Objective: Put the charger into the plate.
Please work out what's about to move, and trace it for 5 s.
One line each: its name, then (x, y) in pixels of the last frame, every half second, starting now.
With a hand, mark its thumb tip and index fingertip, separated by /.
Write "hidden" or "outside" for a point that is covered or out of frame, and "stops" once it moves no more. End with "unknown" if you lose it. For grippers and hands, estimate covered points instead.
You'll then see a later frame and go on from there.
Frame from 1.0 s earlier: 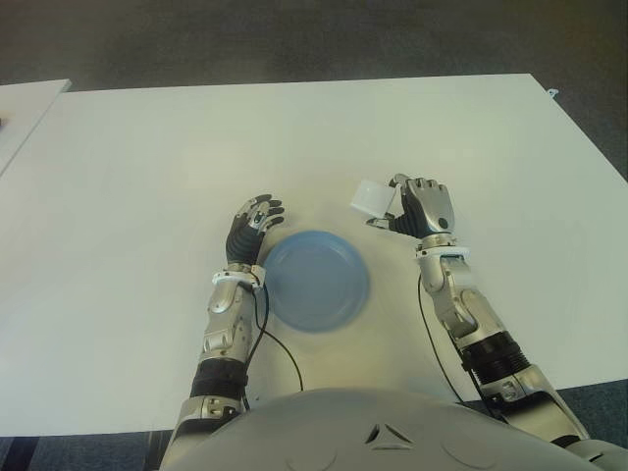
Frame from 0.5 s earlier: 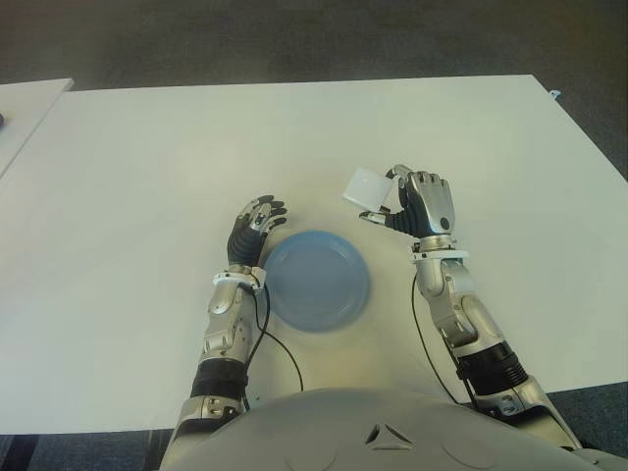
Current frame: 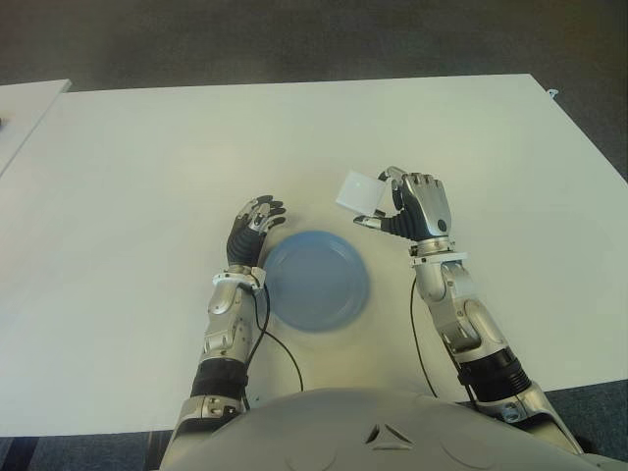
white charger: (360, 194) (341, 216) (333, 232) (332, 247) (318, 256) stops
left robot hand: (267, 205)/(271, 197) (267, 205)/(271, 197) (267, 205)/(271, 197) (267, 204)/(270, 196) (268, 204)/(270, 195) (270, 204)/(271, 196) (271, 205)/(271, 197) (271, 206)/(272, 197) (272, 205)/(269, 189) (274, 204)/(265, 184) (279, 200)/(267, 180)
right robot hand: (354, 221)/(380, 179) (339, 244)/(359, 197) (336, 259)/(347, 209) (336, 267)/(336, 205) (339, 266)/(336, 201) (343, 263)/(341, 197) (372, 215)/(384, 173) (391, 203)/(408, 175) (370, 222)/(387, 189) (371, 221)/(384, 191) (371, 224)/(382, 193)

